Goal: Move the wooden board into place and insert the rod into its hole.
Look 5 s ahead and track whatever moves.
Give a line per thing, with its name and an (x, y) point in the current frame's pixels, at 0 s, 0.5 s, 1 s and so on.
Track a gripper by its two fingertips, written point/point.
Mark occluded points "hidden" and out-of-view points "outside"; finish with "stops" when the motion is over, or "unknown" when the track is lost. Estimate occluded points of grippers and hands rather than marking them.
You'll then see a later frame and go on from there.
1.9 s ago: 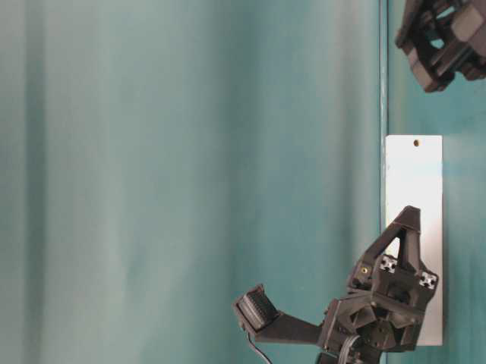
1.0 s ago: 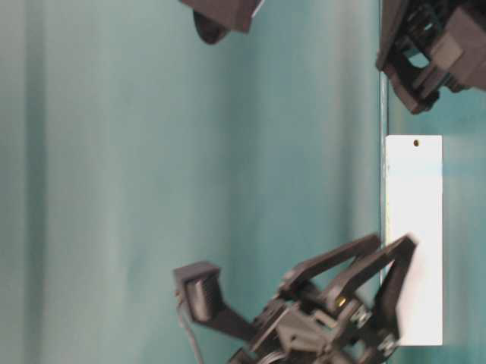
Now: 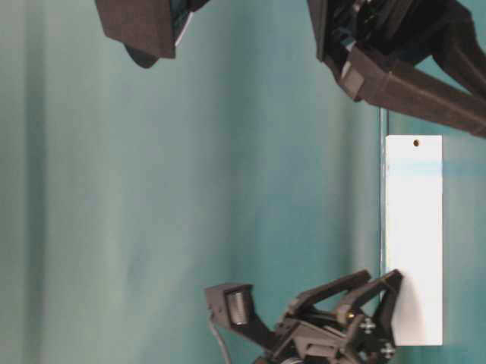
white wooden board with blue tape: (414, 240) (414, 240) (413, 240) (412, 242) (387, 198) (407, 131) (444, 54) (467, 24) (474, 12) (479, 5) (483, 3)
left gripper: (399, 273)/(367, 274) (431, 268)/(393, 271) (434, 266)/(403, 270) (434, 268)/(407, 272) (417, 225)/(394, 231) (443, 157)/(422, 165) (477, 66)/(458, 77) (484, 24)/(482, 37) (484, 8)/(484, 14) (484, 0)/(484, 0) (484, 0)/(484, 0)
right gripper: (484, 140)/(484, 95) (484, 127)/(484, 80) (484, 129)/(484, 74) (363, 103)/(420, 29) (299, 129)/(329, 72) (269, 144)/(287, 97) (261, 148)/(277, 103) stops

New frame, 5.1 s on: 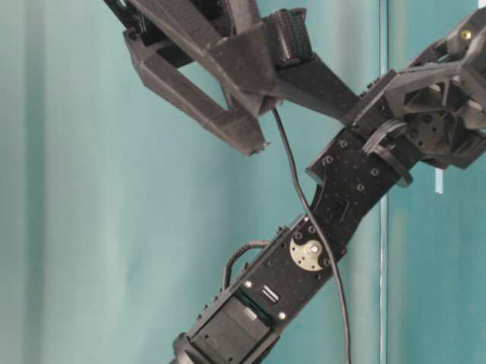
white wooden board with blue tape: (483, 3) (482, 39) (481, 53) (481, 53) (481, 53) hidden (481, 53) (481, 53) (481, 53) (481, 53) hidden
left gripper: (484, 0)/(484, 0) (484, 60)/(482, 71) (484, 147)/(474, 146) (484, 171)/(467, 170) (484, 156)/(483, 155) (484, 137)/(484, 135) (484, 127)/(484, 123) (484, 124)/(484, 119) (484, 123)/(484, 118) (484, 121)/(484, 116) (484, 118)/(484, 113)
right gripper: (260, 149)/(275, 104) (250, 152)/(266, 108) (267, 157)/(282, 115) (307, 171)/(323, 133) (413, 188)/(459, 161) (474, 231)/(484, 208) outside outside outside outside outside

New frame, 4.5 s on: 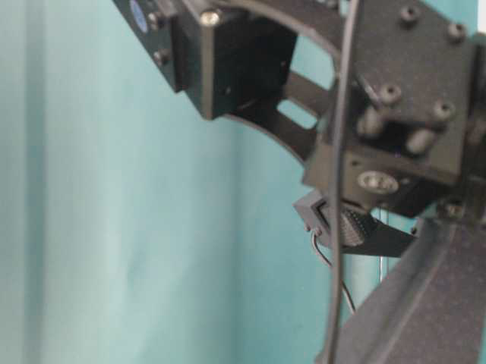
short wooden rod: hidden hidden hidden (226, 99) (191, 35) hidden hidden hidden hidden hidden (402, 59)
left gripper: (484, 121)/(484, 116) (484, 118)/(484, 112) (484, 115)/(484, 109) (484, 108)/(484, 101) (484, 83)/(484, 76) (484, 71)/(484, 64) stops
right gripper: outside outside (473, 295)/(473, 280) (272, 176)/(281, 161) (175, 55)/(186, 46) outside outside outside outside outside (379, 76)/(392, 68)

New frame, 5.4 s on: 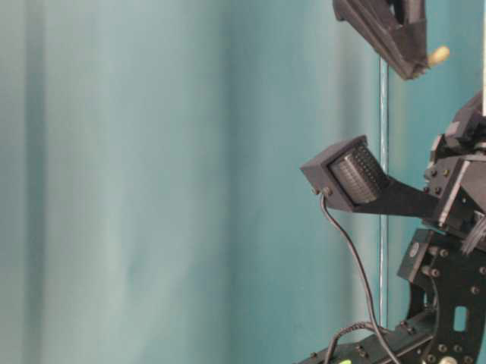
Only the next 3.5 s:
short wooden rod: (434, 58) (468, 64) (479, 65) (481, 66) (481, 64) (481, 57) hidden hidden
right gripper: (411, 77)/(424, 69) (443, 85)/(459, 75) (455, 88)/(472, 77) (458, 90)/(475, 79) (457, 85)/(475, 75) (466, 63)/(481, 54) (475, 53)/(484, 43) (478, 57)/(484, 48)

